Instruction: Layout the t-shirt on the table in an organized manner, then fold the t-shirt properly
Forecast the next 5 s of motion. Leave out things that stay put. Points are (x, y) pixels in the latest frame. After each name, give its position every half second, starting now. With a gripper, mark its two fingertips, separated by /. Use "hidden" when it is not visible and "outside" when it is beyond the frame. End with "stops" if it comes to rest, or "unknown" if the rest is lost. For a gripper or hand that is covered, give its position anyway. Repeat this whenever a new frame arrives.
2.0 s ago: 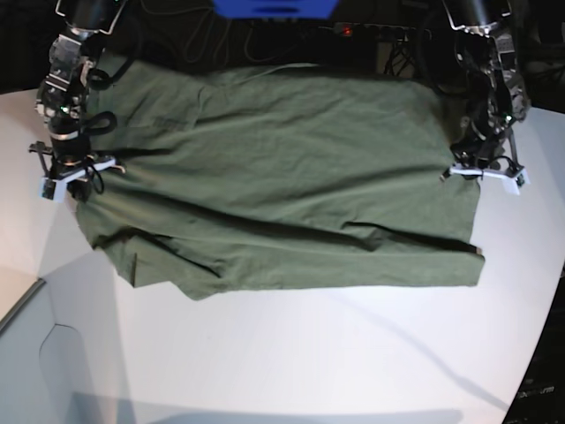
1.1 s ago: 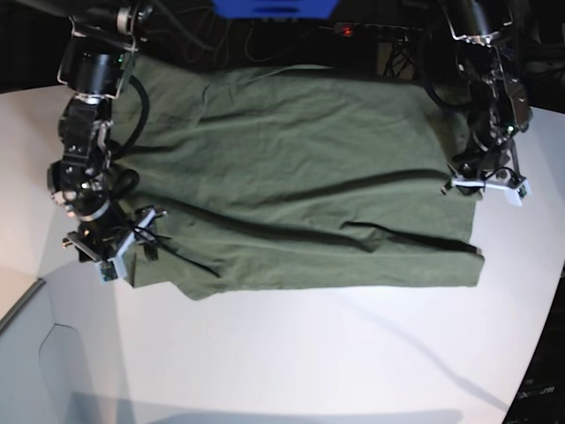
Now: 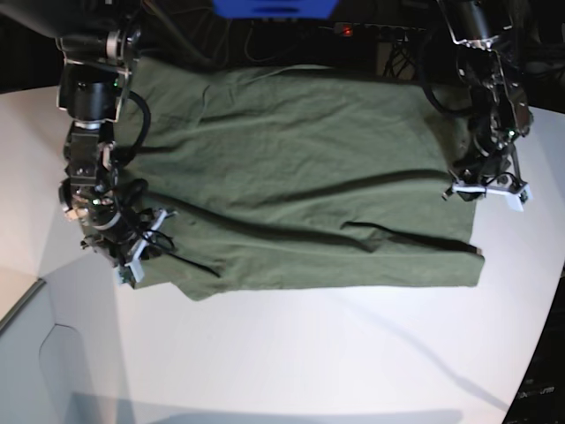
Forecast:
green t-shirt: (279, 179) (278, 182) (276, 187) (275, 190) (276, 190) (276, 190) (276, 191) (276, 191) (277, 192) (277, 192) (282, 198)
robot's left gripper: (474, 188)/(464, 196) (473, 188)/(464, 196) (472, 188)/(463, 196) (472, 189)/(463, 197) (488, 201)/(461, 227) (505, 183)/(478, 209) (514, 171)/(489, 199) (495, 142)/(470, 169) (458, 195)/(429, 218) (454, 194)/(420, 211) (474, 225)/(443, 245)
robot's right gripper: (158, 252)/(150, 255) (147, 289)/(146, 289) (167, 353)/(166, 353) (192, 360)/(162, 365) (153, 297)/(151, 298) (144, 268)/(143, 269) (85, 294)/(84, 294) (92, 284)/(91, 284) (89, 264)/(88, 264) (111, 240)/(110, 240) (113, 232)/(112, 232)

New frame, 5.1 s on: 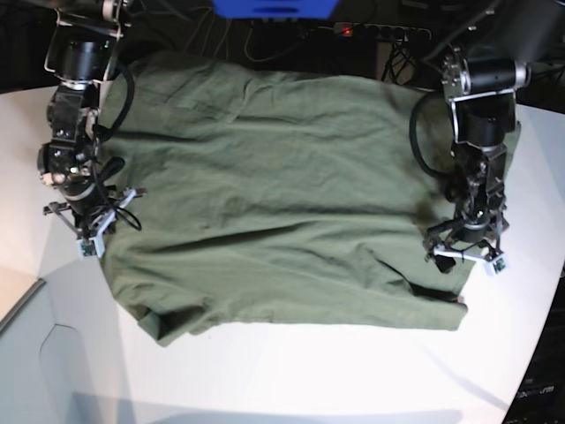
green t-shirt: (283, 200) (286, 201) (289, 200) (292, 199) (294, 197) (295, 194) (294, 193) (295, 196) (296, 198) stops
robot's left gripper: (473, 230)/(442, 250) (480, 206)/(450, 229) (499, 161)/(473, 184) (495, 145)/(495, 145) (496, 120)/(496, 120) (498, 91)/(497, 91) (487, 115)/(487, 115) (461, 221)/(461, 221) (445, 249)/(445, 249) (442, 272)/(442, 272) (430, 285)/(430, 285)
robot's right gripper: (113, 231)/(112, 231) (137, 284)/(136, 284) (161, 284)/(160, 284) (126, 276)/(125, 276) (126, 276)/(125, 276) (127, 276)/(126, 276) (119, 298)/(118, 298) (115, 285)/(114, 285) (114, 263)/(113, 263) (105, 251)/(104, 251) (128, 223)/(127, 223)

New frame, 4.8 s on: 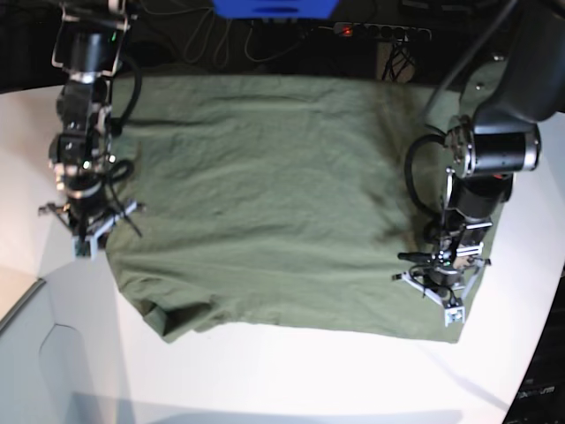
green t-shirt: (296, 202) (294, 202) (294, 206) (295, 207) (296, 207) (294, 215) (294, 218) (295, 214) stops
robot's left gripper: (435, 286)/(435, 286) (433, 299)/(433, 299) (441, 269)/(441, 269) (449, 220)/(448, 220) (475, 150)/(475, 150) (455, 204)/(455, 204) (448, 190)/(448, 190) (481, 158)/(481, 158) (490, 115)/(490, 115) (500, 108)/(479, 112) (500, 100)/(477, 106)
robot's right gripper: (81, 260)/(80, 260) (141, 188)/(139, 188) (146, 229)/(145, 229) (156, 253)/(155, 253) (157, 258)/(156, 258) (162, 259)/(161, 259) (122, 277)/(121, 277) (115, 308)/(114, 307) (137, 246)/(128, 246) (147, 176)/(117, 178) (144, 166)/(114, 168)

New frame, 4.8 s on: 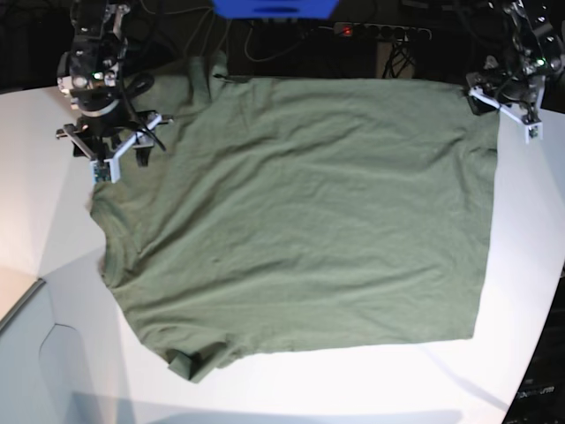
green t-shirt: (295, 212) (296, 212) (297, 211) (298, 210) (298, 210) (298, 210) (298, 210) (298, 210) (298, 213) (297, 225) (296, 237)
robot's left gripper: (499, 98)/(476, 103) (498, 95)/(476, 101) (493, 111)/(489, 112) (486, 118)/(484, 118) (486, 117)/(484, 117) (486, 116)/(485, 116) (491, 125)/(490, 125) (490, 125)/(489, 125) (490, 123)/(489, 124) (502, 131)/(500, 132) (511, 145)/(509, 146)
robot's right gripper: (145, 165)/(114, 167) (144, 165)/(114, 167) (115, 144)/(86, 144) (145, 96)/(113, 99) (159, 84)/(126, 87) (140, 95)/(139, 95) (130, 98)/(122, 99) (151, 90)/(117, 92) (142, 90)/(136, 90) (134, 115)/(132, 115) (132, 169)/(130, 169)

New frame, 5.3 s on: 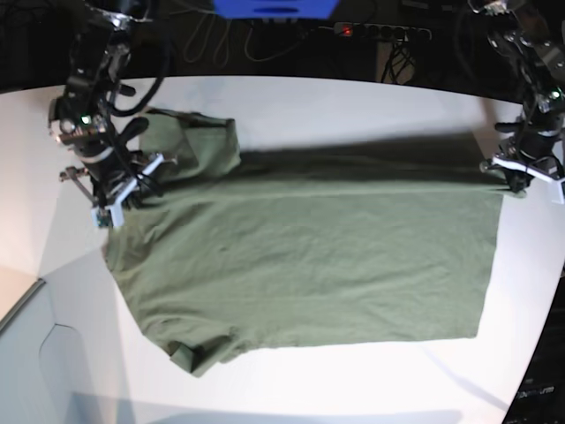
green t-shirt: (296, 245) (296, 250) (296, 256) (296, 257) stops
robot's left gripper: (516, 180)/(514, 181) (504, 200)/(502, 201) (498, 222)/(497, 223) (492, 230)/(491, 231) (505, 231)/(483, 247) (523, 195)/(504, 212) (523, 190)/(505, 207) (501, 187)/(494, 193) (500, 185)/(494, 192) (504, 185)/(490, 200) (495, 188)/(495, 190)
robot's right gripper: (138, 201)/(136, 201) (139, 233)/(137, 234) (145, 241)/(144, 242) (146, 241)/(131, 243) (147, 204)/(115, 208) (170, 161)/(140, 164) (172, 157)/(170, 157) (150, 225)/(148, 225) (163, 303)/(161, 303) (154, 283)/(124, 287) (129, 217)/(101, 223)

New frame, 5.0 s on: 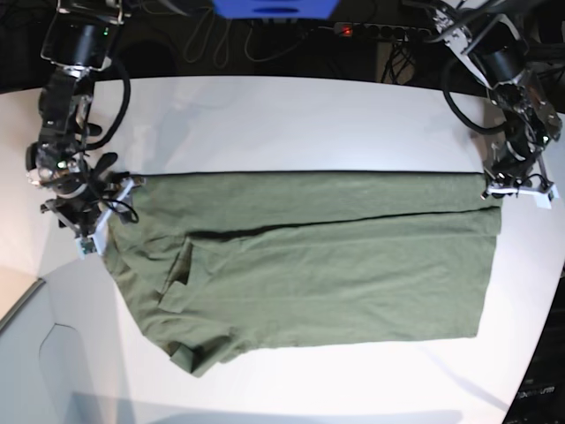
green t-shirt: (297, 261) (297, 261) (289, 239) (295, 258) (289, 238) (283, 203) (280, 185) stops
robot's left gripper: (495, 188)/(495, 190) (496, 188)/(495, 189) (501, 186)/(500, 187) (519, 244)/(518, 245) (508, 193)/(507, 194) (504, 149)/(503, 150) (500, 133)/(499, 134) (500, 133)/(499, 134) (494, 120)/(493, 121) (513, 119)/(491, 130) (539, 197)/(517, 211)
robot's right gripper: (129, 217)/(101, 223) (129, 191)/(112, 194) (106, 172)/(102, 173) (87, 257)/(84, 258) (95, 184)/(91, 185) (95, 118)/(91, 119) (95, 91)/(91, 93) (101, 89)/(97, 90) (99, 95)/(94, 97) (80, 95)/(53, 99) (90, 207)/(57, 213)

